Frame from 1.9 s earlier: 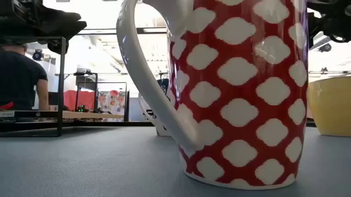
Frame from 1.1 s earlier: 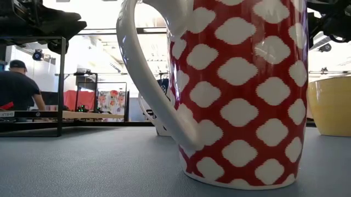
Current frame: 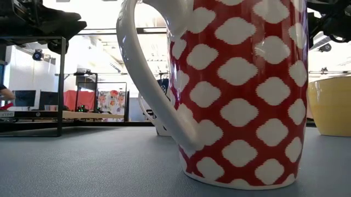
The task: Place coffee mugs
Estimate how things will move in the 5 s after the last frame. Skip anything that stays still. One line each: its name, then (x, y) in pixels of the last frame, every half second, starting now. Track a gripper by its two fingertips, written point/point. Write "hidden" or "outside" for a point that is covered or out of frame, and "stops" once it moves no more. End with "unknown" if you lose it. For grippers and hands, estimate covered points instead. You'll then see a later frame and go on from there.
robot's right gripper: (290, 13)/(287, 18) (289, 14)/(286, 19) (289, 14)/(285, 19) (274, 39)/(273, 43) (271, 50)/(272, 56) (269, 60)/(274, 65) (261, 76)/(267, 79) (257, 79)/(263, 81) (253, 93)/(259, 93) (260, 106)/(264, 105) (252, 103)/(252, 103)

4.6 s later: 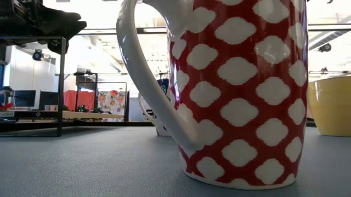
robot's right gripper: (260, 107)/(263, 106) (242, 97)/(243, 97) (204, 83)/(204, 83) (187, 89)/(187, 89) (176, 94)/(177, 95) (170, 89)/(174, 91) (167, 68)/(172, 70) (175, 88)/(180, 90) (173, 105)/(177, 105) (171, 107)/(171, 107) (152, 85)/(152, 85)

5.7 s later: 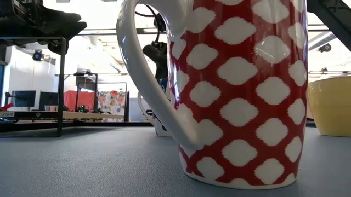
robot's left gripper: (86, 24)/(81, 18) (87, 25)/(82, 19) (87, 25)/(82, 20) (87, 25)/(82, 20) (87, 26)/(82, 20) (87, 25)/(82, 20) (87, 26)/(82, 20) outside (101, 2)/outside (102, 33)/(104, 28) (129, 57)/(129, 55)
robot's right gripper: (156, 88)/(157, 89) (159, 107)/(160, 108) (156, 105)/(160, 106) (149, 92)/(153, 93) (153, 86)/(157, 87) (168, 79)/(171, 80) (197, 40)/(199, 42) (217, 39)/(220, 41) (217, 39)/(220, 41) (217, 39)/(220, 42) (216, 42)/(219, 44)

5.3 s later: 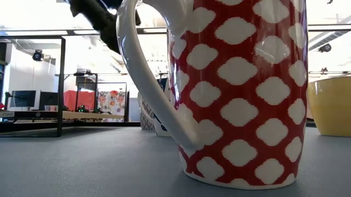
gray patterned mug: (154, 111) (154, 111) (153, 111) (149, 105) (127, 94) (89, 89) (82, 97) stops
robot's left gripper: (143, 65)/(142, 64) (148, 87)/(148, 87) (148, 99)/(148, 99) (147, 94)/(147, 94) (127, 81)/(128, 81) (92, 81)/(92, 81) (86, 89)/(87, 89) (88, 90)/(88, 91) (85, 86)/(88, 86) (87, 70)/(90, 70) (107, 47)/(108, 44)
robot's right gripper: (216, 43)/(219, 44) (216, 44)/(219, 45) (218, 47)/(220, 48) (218, 47)/(221, 49) (219, 49)/(221, 50) (222, 56)/(225, 57) stops

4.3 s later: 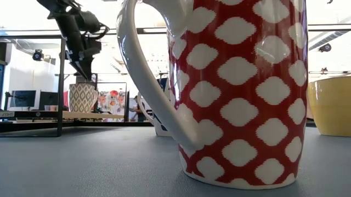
robot's left gripper: (87, 78)/(89, 78) (99, 54)/(102, 52) (119, 42)/(121, 39) (134, 45)/(134, 40) (154, 61)/(154, 59) (171, 70)/(170, 69) (174, 83)/(172, 83) (174, 83)/(172, 83) (173, 87)/(171, 87) (177, 91)/(175, 92) (171, 91)/(171, 91)
robot's right gripper: (223, 59)/(226, 59) (223, 58)/(226, 59) (226, 62)/(228, 63) (236, 59)/(238, 60) (244, 75)/(246, 76) (247, 78)/(248, 79) (248, 80)/(250, 82) stops

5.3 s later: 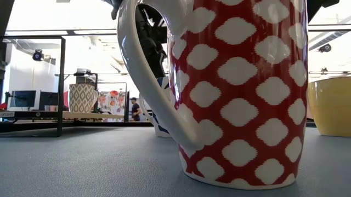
blue floral mug: hidden (138, 86) (112, 96) (110, 99) (108, 99) stops
robot's left gripper: (164, 82)/(164, 82) (136, 71)/(136, 71) (114, 84)/(114, 84) (113, 88)/(113, 88) (112, 87)/(112, 87) (109, 85)/(110, 85) (108, 64)/(109, 64) (102, 29)/(103, 25) (48, 19)/(47, 12) outside outside
robot's right gripper: (248, 81)/(250, 82) (249, 82)/(251, 83) (250, 83)/(252, 85) (250, 83)/(252, 85) (250, 83)/(252, 85) (250, 83)/(252, 85) (252, 79)/(253, 80) (262, 62)/(263, 65) (267, 64)/(267, 68) (281, 81)/(281, 84) (284, 87)/(284, 90)

